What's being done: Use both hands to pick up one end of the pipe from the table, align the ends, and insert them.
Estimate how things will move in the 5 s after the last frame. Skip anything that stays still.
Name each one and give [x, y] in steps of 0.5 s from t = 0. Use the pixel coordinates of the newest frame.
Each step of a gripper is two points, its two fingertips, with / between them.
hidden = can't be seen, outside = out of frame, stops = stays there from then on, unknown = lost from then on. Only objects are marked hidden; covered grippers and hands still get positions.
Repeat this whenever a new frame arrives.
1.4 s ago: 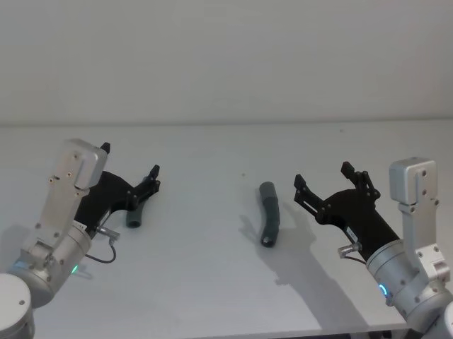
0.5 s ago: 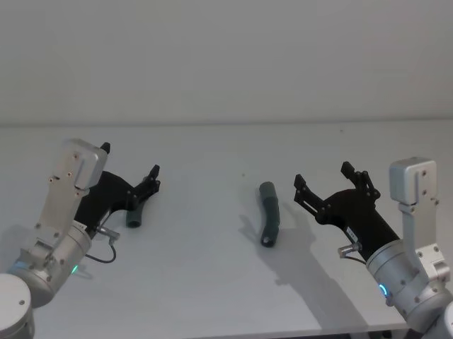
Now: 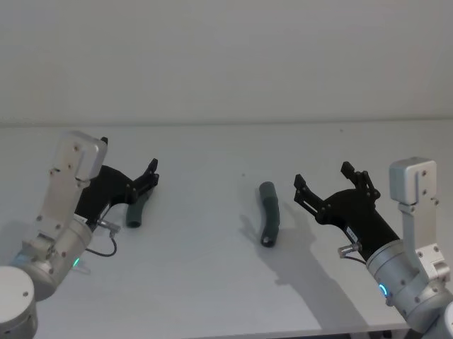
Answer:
robot's left gripper: [107, 139]/[154, 161] [99, 138]/[147, 157] [100, 155]/[146, 172] [103, 163]/[147, 180] [99, 168]/[143, 184] [101, 165]/[143, 182] [112, 169]/[152, 186] [118, 174]/[157, 191] [124, 178]/[162, 194] [129, 183]/[163, 197] [137, 188]/[154, 194]

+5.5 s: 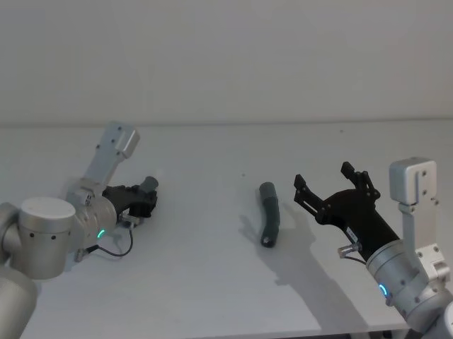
gray pipe with white connector: [142, 197] [142, 189] [141, 180] [140, 170] [140, 176] [133, 197] [119, 219] [117, 224] [122, 225] [130, 222] [137, 218]
robot's left gripper: [140, 189]/[152, 194] [140, 190]/[152, 195] [141, 179]/[154, 184] [136, 158]/[149, 163] [143, 163]/[155, 170] [142, 184]/[151, 194] [127, 211]/[133, 224] [127, 215]/[133, 227] [134, 216]/[139, 228] [141, 212]/[145, 225] [149, 208]/[152, 222]

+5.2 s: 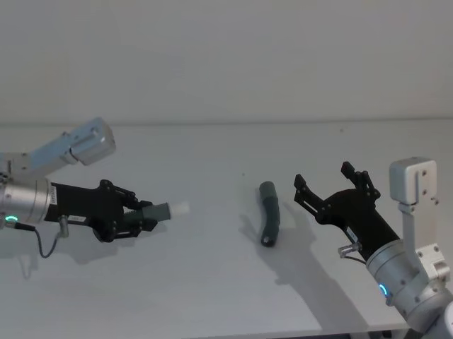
robot's right gripper: [298, 177]/[344, 164] [298, 177]/[344, 164] [295, 173]/[341, 160] [255, 149]/[304, 139] [242, 154]/[292, 148] [246, 172]/[293, 163] [250, 187]/[295, 174] [257, 191]/[300, 179] [262, 195]/[304, 185] [259, 200]/[300, 189] [253, 204]/[293, 191]

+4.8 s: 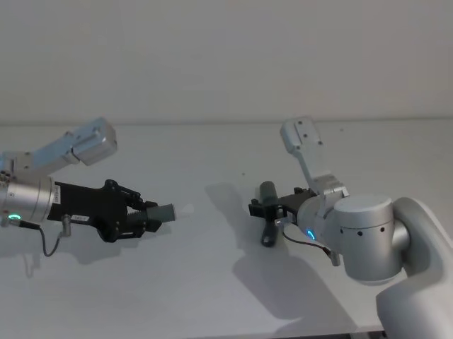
gray corrugated pipe: [270, 214] [270, 214] [270, 214] [266, 216] [262, 210] [259, 200] [253, 175] [247, 157] [242, 153] [239, 163] [236, 174]
robot's right gripper: [255, 202]/[295, 190] [252, 207]/[292, 193] [253, 208]/[287, 197] [255, 208]/[271, 203] [255, 211]/[264, 208] [251, 196]/[260, 193] [243, 168]/[252, 163] [235, 150]/[243, 143] [231, 151]/[237, 141] [229, 164]/[233, 152] [226, 179]/[228, 166]

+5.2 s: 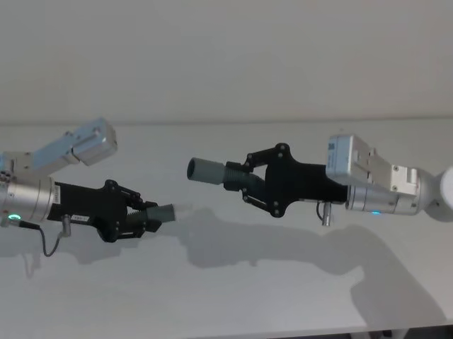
gray corrugated pipe: [235, 179] [241, 184] [251, 195] [255, 207] [251, 212] [246, 215] [244, 215] stops
robot's right gripper: [225, 182]/[227, 169] [229, 184]/[230, 171] [242, 198]/[243, 185] [247, 211]/[247, 198] [243, 217]/[243, 205] [238, 220]/[237, 208] [237, 220]/[236, 208] stops

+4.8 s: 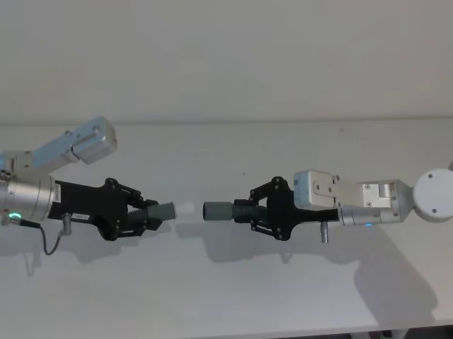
gray pipe with white connector: [145, 217] [147, 215] [149, 216] [151, 216] [152, 218] [155, 220] [158, 222] [161, 224] [162, 225] [164, 224] [167, 224]
robot's left gripper: [157, 208]/[159, 221] [159, 207]/[161, 221] [161, 209]/[163, 222] [162, 208]/[165, 221] [163, 210]/[165, 224] [166, 212]/[168, 226] [169, 214]/[171, 227] [171, 215]/[173, 229] [172, 218]/[174, 231] [176, 217]/[177, 230] [178, 217]/[179, 230]

